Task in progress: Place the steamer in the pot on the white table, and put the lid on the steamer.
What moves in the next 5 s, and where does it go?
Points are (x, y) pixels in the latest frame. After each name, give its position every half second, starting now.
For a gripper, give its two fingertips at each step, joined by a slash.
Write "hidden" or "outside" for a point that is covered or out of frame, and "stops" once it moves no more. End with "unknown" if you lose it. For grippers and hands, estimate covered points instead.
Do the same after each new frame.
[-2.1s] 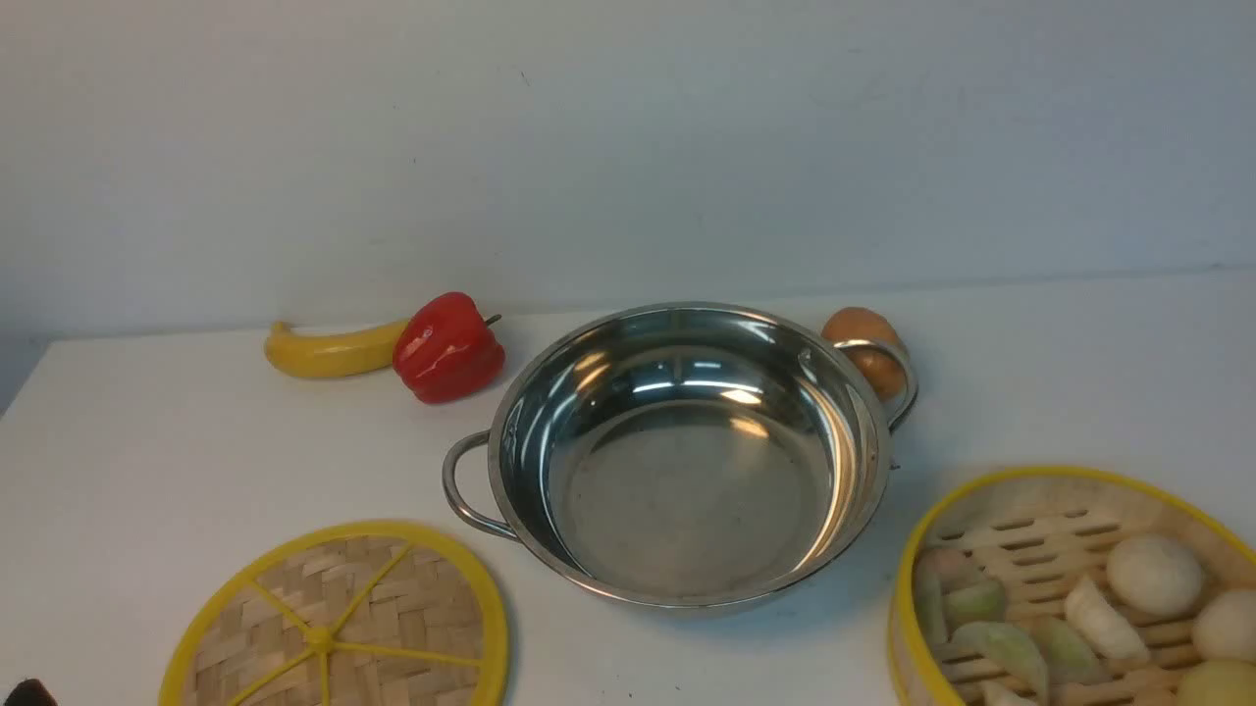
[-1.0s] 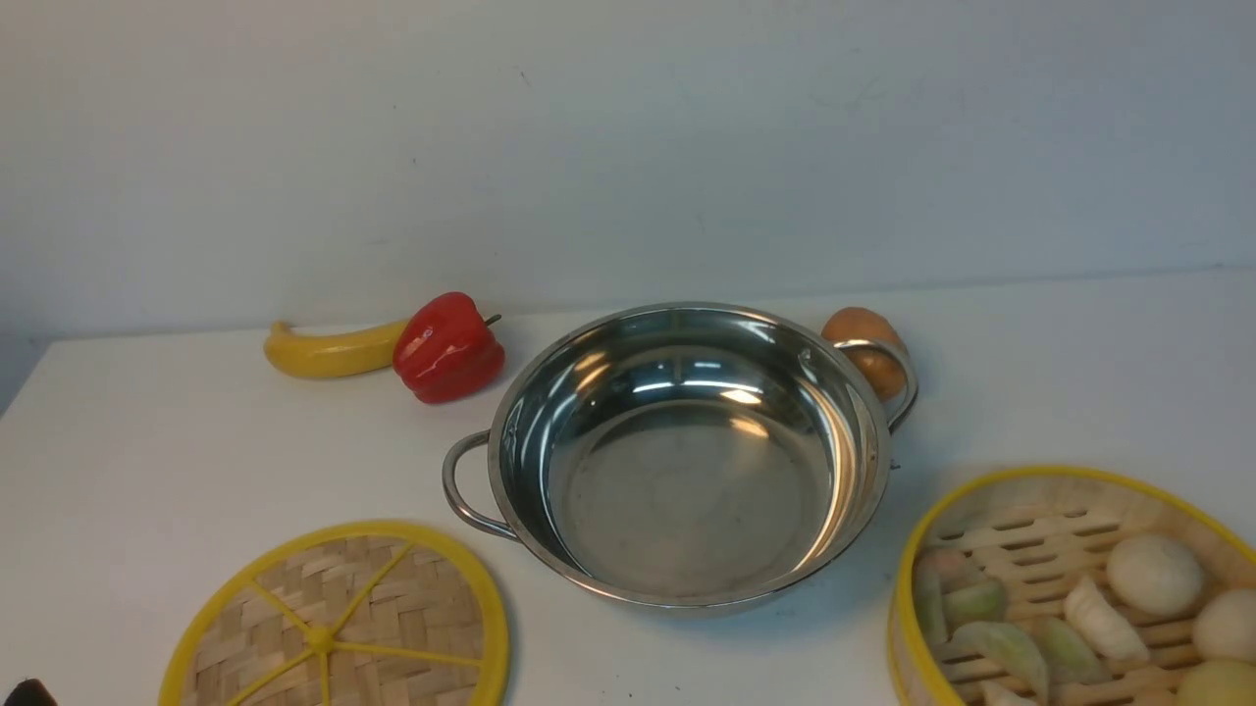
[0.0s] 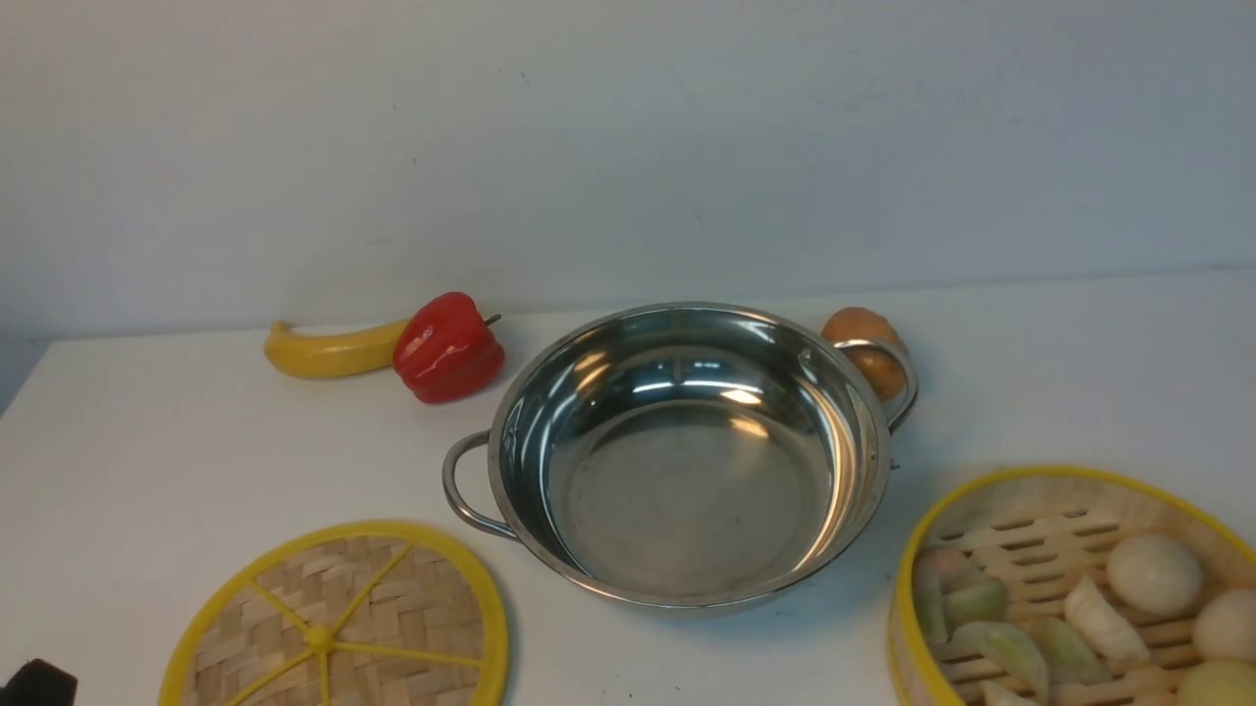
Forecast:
robot's left gripper: outside/(42, 687) outside/(19, 661) outside outside (275, 412)/(303, 390) outside (44, 300)/(101, 294) outside/(47, 559) (79, 547)/(133, 552) (99, 532)/(152, 536) (107, 529)/(160, 532)
robot's right gripper: outside outside outside outside outside outside outside outside outside outside (1246, 551)/outside

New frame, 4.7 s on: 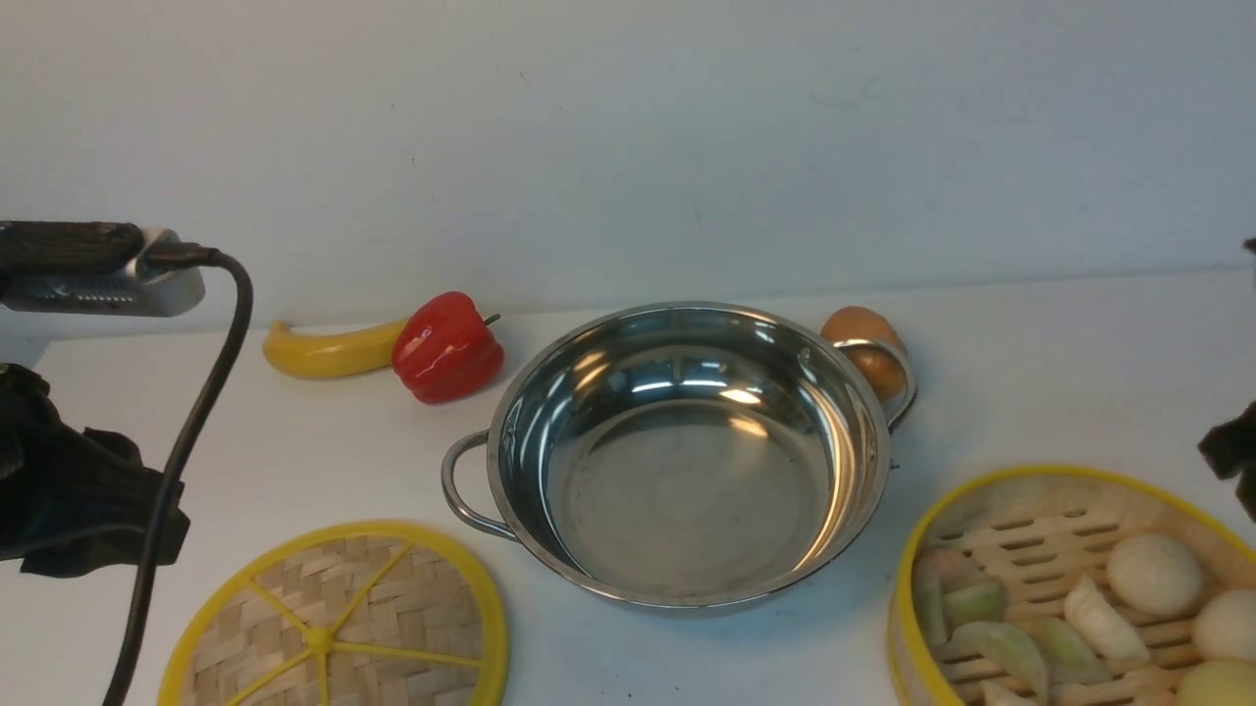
bamboo steamer with dumplings: (1093, 631) (1093, 631) (1093, 631) (1093, 631) (1093, 631) (1099, 619) (1106, 603) (1114, 597) (1123, 600) (1124, 558) (1021, 402)
robot's right gripper: outside (1235, 525)/outside (1238, 513)/outside (1221, 536)/outside (1204, 568)/(1243, 560) (1220, 565)/(1230, 563) outside outside outside outside (1213, 295)/(1224, 294)

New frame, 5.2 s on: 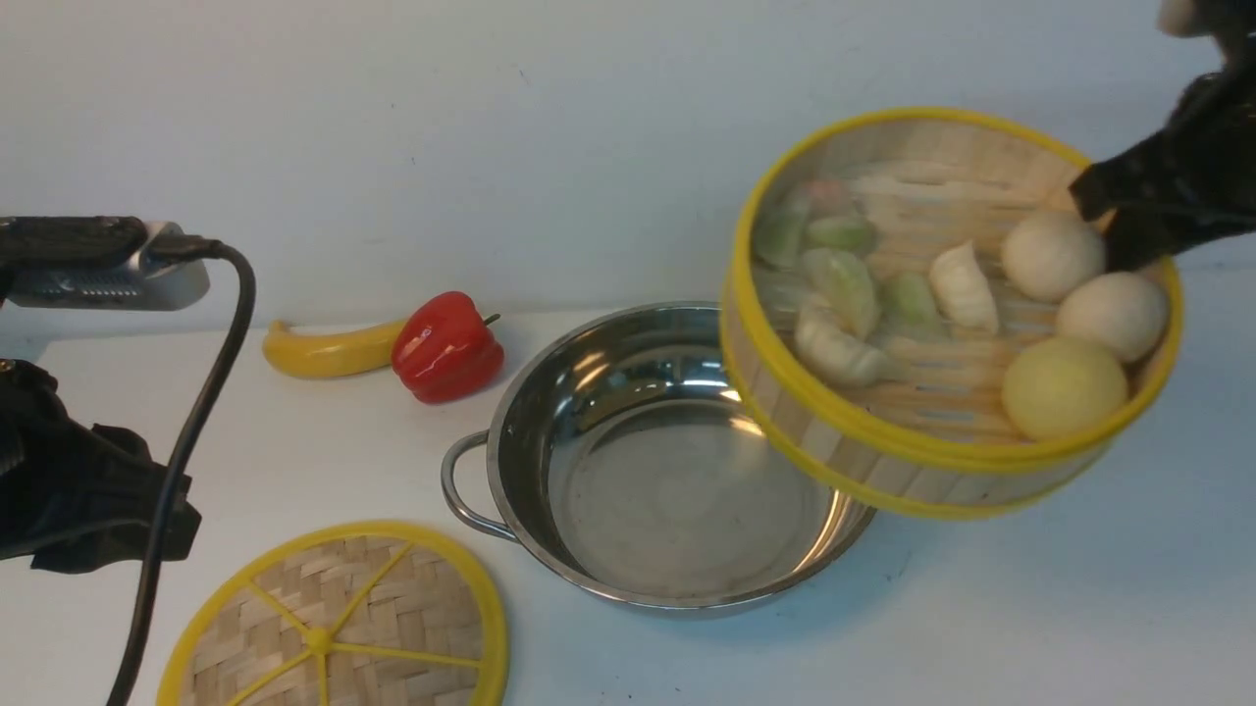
bamboo steamer with dumplings: (952, 312) (726, 328) (681, 380) (684, 403) (688, 426) (691, 449) stops
robot's left gripper: (119, 525)/(171, 528) (121, 525)/(172, 528) (121, 525)/(172, 528) (121, 525)/(172, 528) (121, 525)/(172, 528) (121, 525)/(172, 528) (121, 525)/(172, 528) (121, 525)/(172, 528) (144, 499)/(194, 500) (252, 521)/(293, 520) (307, 576)/(345, 584)
robot's right gripper: (1113, 261)/(1123, 259) (868, 274)/(876, 272) (814, 324)/(822, 321) (817, 364)/(825, 361) (804, 378)/(812, 376) (809, 390)/(816, 387) (788, 389)/(818, 379) (789, 369)/(818, 359) (843, 234)/(876, 220) outside outside

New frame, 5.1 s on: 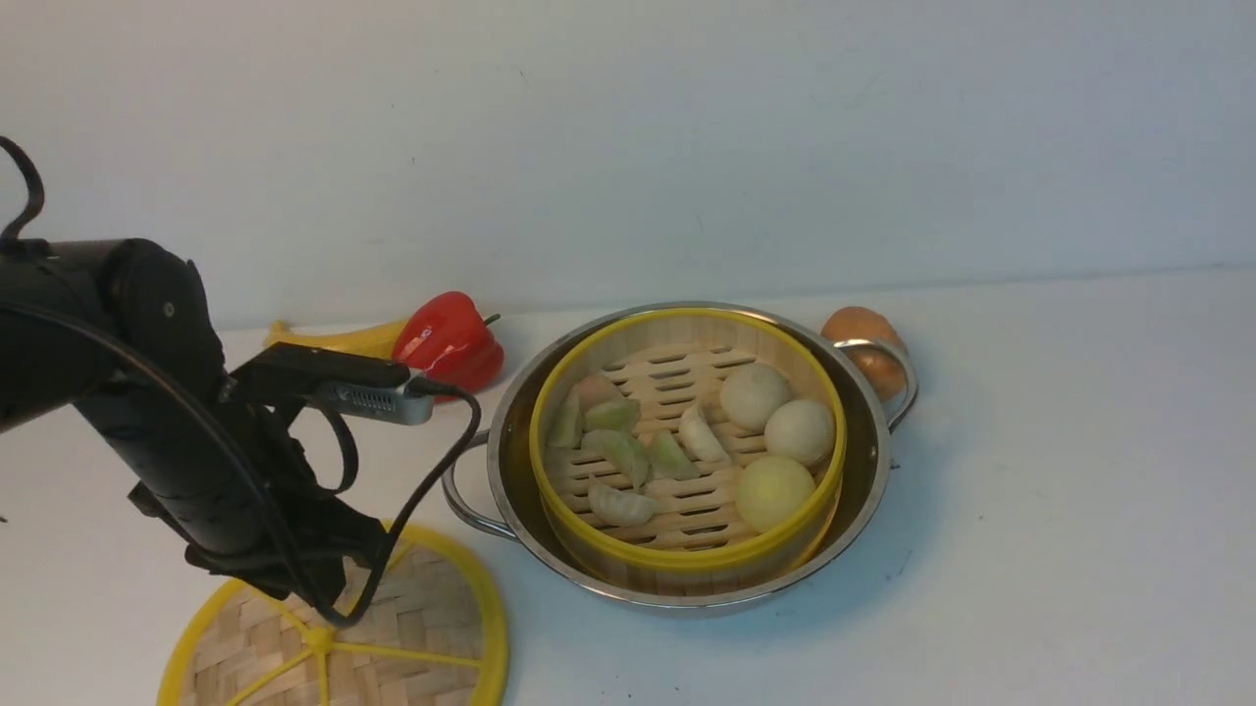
woven lid with yellow rim: (330, 653) (330, 653) (330, 653) (330, 653) (330, 653) (282, 649) (273, 569) (487, 427) (622, 381) (664, 390) (677, 417)
robot's left gripper: (302, 579)/(341, 588) (304, 596)/(342, 604) (310, 628)/(348, 636) (314, 641)/(352, 649) (323, 641)/(343, 645) (275, 628)/(298, 633) (222, 530)/(248, 535) (447, 362)/(469, 368) (613, 302)/(632, 309) (649, 344)/(666, 353) (671, 355)/(687, 366)

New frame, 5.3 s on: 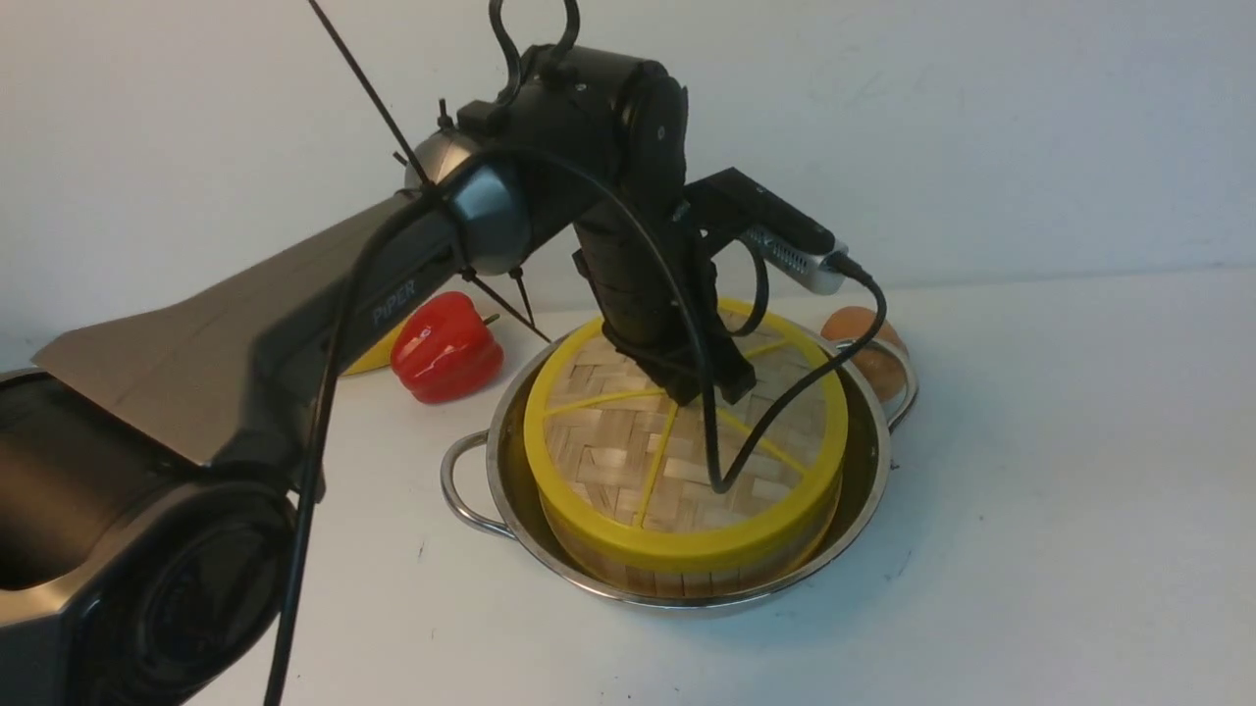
robot's left gripper: (682, 369)/(697, 381) (685, 365)/(700, 378) (690, 364)/(705, 377) (684, 358)/(715, 384) (684, 346)/(721, 377) (692, 224)/(734, 255) outside (243, 98)/(243, 98) (150, 565)/(150, 565) (69, 627)/(74, 630) outside

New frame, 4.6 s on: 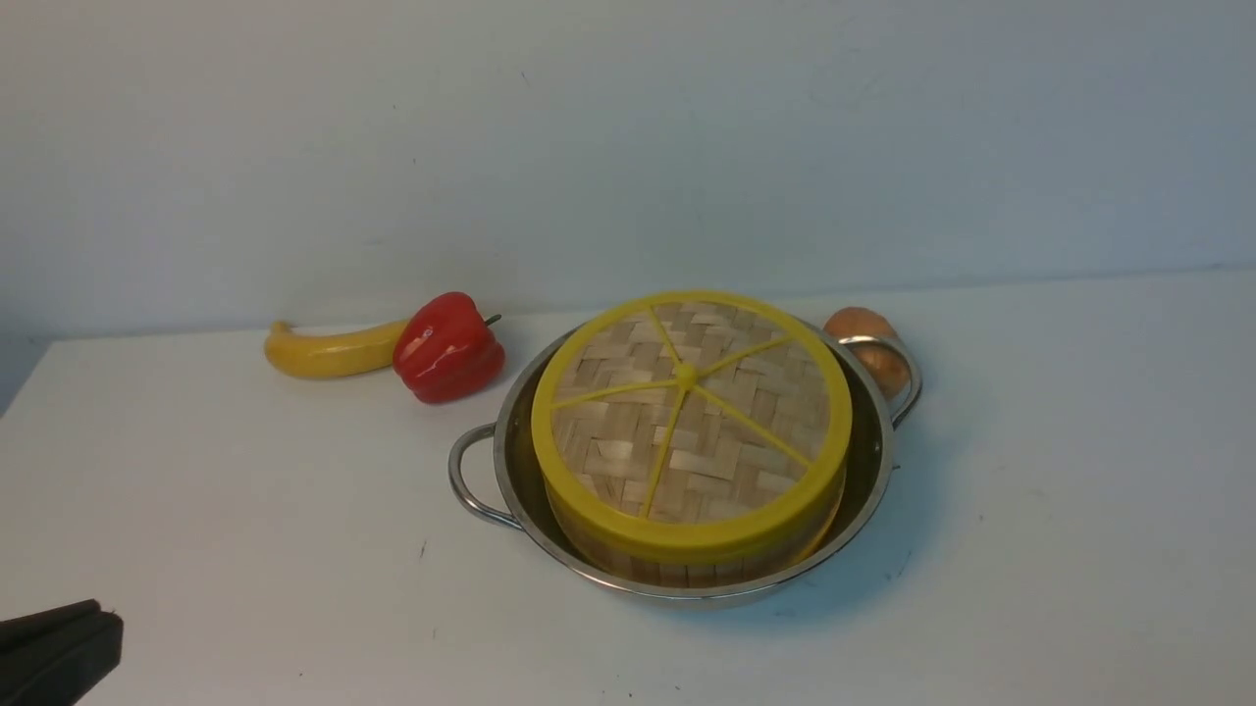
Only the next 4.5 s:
robot's left gripper: (68, 626)/(75, 631) outside outside outside stops

